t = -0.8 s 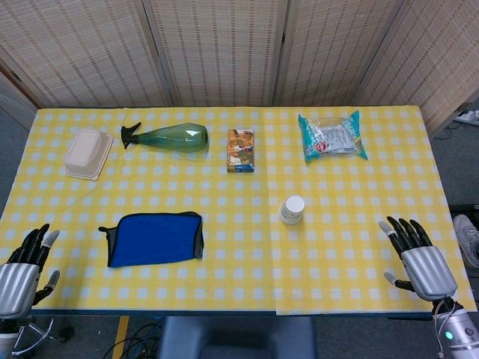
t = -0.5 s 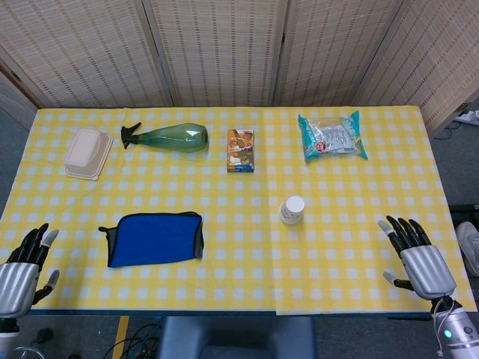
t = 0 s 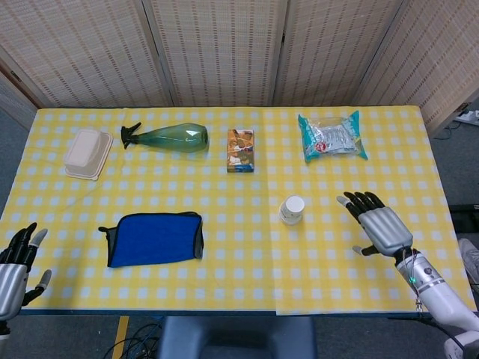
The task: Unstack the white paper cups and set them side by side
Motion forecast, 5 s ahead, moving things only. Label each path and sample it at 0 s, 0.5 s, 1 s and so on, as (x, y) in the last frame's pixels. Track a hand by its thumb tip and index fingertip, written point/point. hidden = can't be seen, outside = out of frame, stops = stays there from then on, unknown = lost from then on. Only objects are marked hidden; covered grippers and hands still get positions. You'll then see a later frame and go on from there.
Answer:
white paper cup: (292, 209) (292, 209) (292, 209) (292, 209) (292, 209) (292, 209) (288, 203) (276, 198) (263, 200) (261, 212) (255, 214)
left robot hand: (49, 271)/(46, 230) (46, 269)/(43, 228) (44, 269)/(40, 227) (42, 268)/(37, 227) (42, 267)/(37, 226) (43, 267)/(38, 226) (44, 268)/(40, 227) (44, 269)/(39, 227) (41, 270)/(34, 228) (37, 270)/(29, 228) (34, 270)/(26, 228)
right robot hand: (354, 248)/(338, 197) (317, 222)/(297, 180) (313, 224)/(294, 187) (308, 219)/(291, 185) (304, 218)/(287, 188) (302, 216)/(288, 194) (297, 211)/(284, 188) (286, 206)/(273, 183) (273, 210)/(259, 185) (269, 219)/(256, 197) (264, 221)/(250, 200)

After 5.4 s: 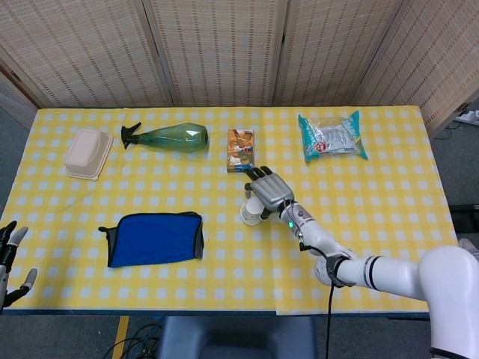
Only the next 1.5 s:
right robot hand: (261, 218)/(248, 197) (261, 218)/(241, 186) (278, 214)/(256, 171) (335, 235)/(319, 186)

